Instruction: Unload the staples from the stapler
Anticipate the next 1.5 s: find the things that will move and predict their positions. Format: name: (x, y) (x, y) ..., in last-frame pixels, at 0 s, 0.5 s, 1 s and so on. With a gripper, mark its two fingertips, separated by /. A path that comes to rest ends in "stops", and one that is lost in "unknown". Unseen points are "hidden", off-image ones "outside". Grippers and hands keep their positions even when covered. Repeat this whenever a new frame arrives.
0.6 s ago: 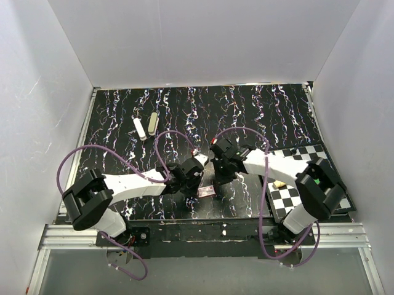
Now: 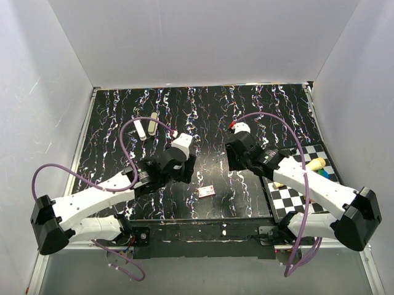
robot's left gripper: (181, 166)/(193, 170) (166, 143)/(190, 153) (168, 131)/(192, 146) (170, 124)/(194, 141)
robot's right gripper: (229, 163)/(238, 161) (234, 153)/(252, 149) (233, 141)/(254, 134) (234, 139)/(256, 132)

